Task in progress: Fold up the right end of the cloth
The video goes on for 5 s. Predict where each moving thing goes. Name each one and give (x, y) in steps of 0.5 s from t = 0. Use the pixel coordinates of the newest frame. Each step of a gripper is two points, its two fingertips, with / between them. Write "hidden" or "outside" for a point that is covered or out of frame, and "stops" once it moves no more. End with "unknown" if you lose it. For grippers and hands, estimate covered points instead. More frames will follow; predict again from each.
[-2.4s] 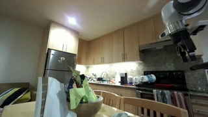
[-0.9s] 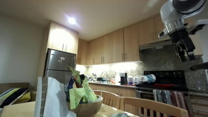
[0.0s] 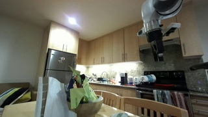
gripper: (156, 61)/(161, 61) (152, 65)/(156, 66) (152, 70)/(154, 71) (154, 81)/(154, 84) (158, 88)/(156, 93) (158, 90)/(156, 94) (161, 94)/(158, 99) (171, 108)/(168, 115) outside outside outside

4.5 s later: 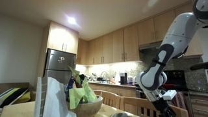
grey-green patterned cloth: (120, 115) (120, 115) (121, 115) (121, 115) (122, 115) (122, 115) (135, 115) (146, 114) (146, 114) (143, 113) (141, 112)
gripper: outside outside outside outside outside outside outside (161, 113)/(161, 113) (162, 114)/(162, 114) (159, 113)/(159, 114) (153, 111)/(153, 111)

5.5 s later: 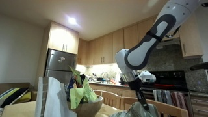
grey-green patterned cloth: (138, 112) (136, 111) (135, 111) (133, 111) (129, 111) (127, 110) (119, 114) stops
gripper: (147, 109)/(147, 109) (142, 107)/(143, 108) (141, 107)/(141, 107) (139, 107)/(139, 107) (131, 106)/(131, 106) (128, 105)/(128, 105) (125, 104)/(127, 108) (123, 100)/(129, 110) (122, 92)/(127, 103) (121, 93)/(126, 103) (116, 98)/(120, 110)

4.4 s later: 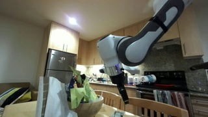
gripper: (122, 92)/(126, 103) (117, 97)/(121, 108) (117, 105)/outside (119, 102)/(120, 113) (119, 103)/(119, 115) (118, 102)/(115, 113) (123, 101)/(118, 113) (130, 108)/outside (129, 108)/outside (131, 112)/outside (128, 111)/(119, 116)

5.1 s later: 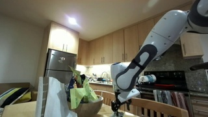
gripper: (128, 109)/(118, 115) (128, 112)/(117, 116) (129, 116)/outside (127, 116)/outside outside outside (114, 114)/(112, 114) (113, 114)/(112, 114) (116, 112)/(116, 112) (121, 108)/(121, 108) (121, 114)/(120, 114)

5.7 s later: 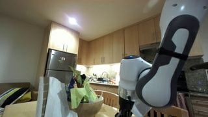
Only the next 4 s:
gripper: outside outside outside outside outside (140, 113)/outside (140, 106)/(131, 116) (137, 103)/(128, 111) (137, 103)/(128, 111)

